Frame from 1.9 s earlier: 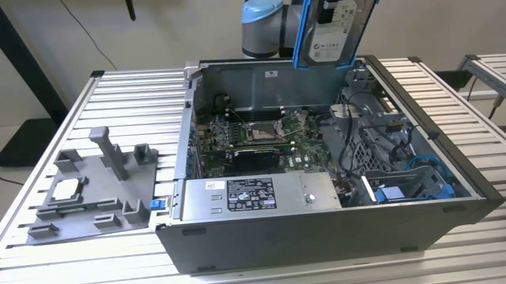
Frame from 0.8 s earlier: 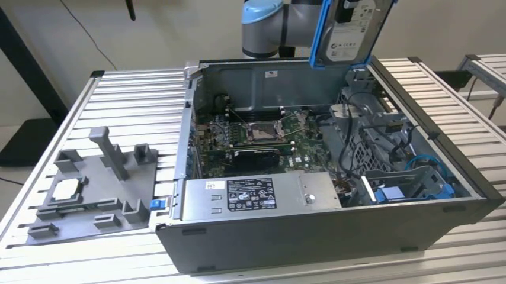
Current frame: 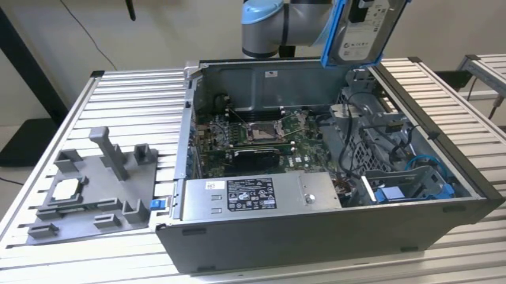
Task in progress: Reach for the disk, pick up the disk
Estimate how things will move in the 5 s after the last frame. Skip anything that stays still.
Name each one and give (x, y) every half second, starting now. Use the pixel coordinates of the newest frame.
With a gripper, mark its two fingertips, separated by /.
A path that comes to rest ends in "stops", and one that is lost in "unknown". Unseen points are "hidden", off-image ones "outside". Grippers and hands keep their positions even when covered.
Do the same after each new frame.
hard disk in blue caddy: (364, 26) (369, 25) (375, 27) (379, 31) (383, 35) (382, 35) (382, 35) (383, 36) (387, 38) (394, 41) (401, 43)
black robot gripper: (357, 21)/(353, 17) (362, 21)/(357, 17) (367, 21)/(362, 18) (372, 24)/(367, 21) (376, 26)/(371, 23) (376, 26)/(371, 23) (376, 27)/(371, 24) (376, 27)/(371, 24) (380, 30)/(375, 26) (385, 33)/(380, 30) (392, 36)/(387, 32)

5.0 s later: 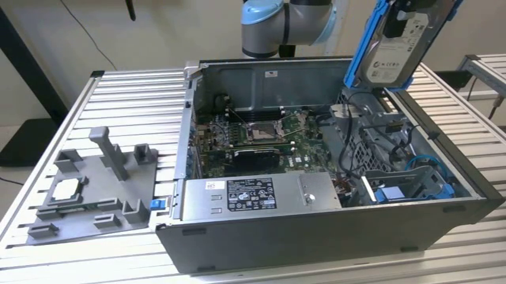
hard disk in blue caddy: (401, 43) (407, 45) (413, 48) (421, 53) (428, 59) (434, 67) (441, 74) (448, 81) (453, 92) (458, 103) (457, 109)
black robot gripper: (392, 36)/(387, 32) (398, 37)/(393, 33) (405, 40)/(399, 36) (413, 46)/(407, 41) (421, 54)/(414, 49) (430, 63)/(422, 58) (438, 72)/(430, 66) (447, 81)/(438, 74) (451, 92)/(442, 85) (455, 104)/(446, 96) (454, 110)/(444, 102)

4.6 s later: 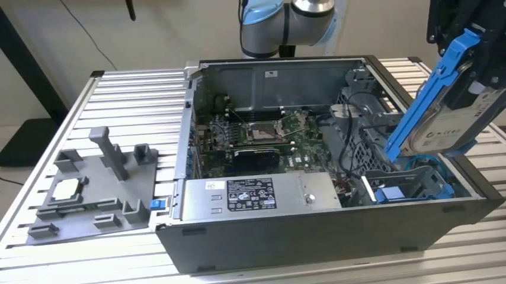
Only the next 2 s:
hard disk in blue caddy: (459, 106) (457, 109) (455, 113) (453, 116) (451, 120)
black robot gripper: (456, 106)/(447, 99) (453, 111)/(444, 103) (450, 115)/(441, 107) (447, 119)/(438, 111) (443, 124)/(435, 115)

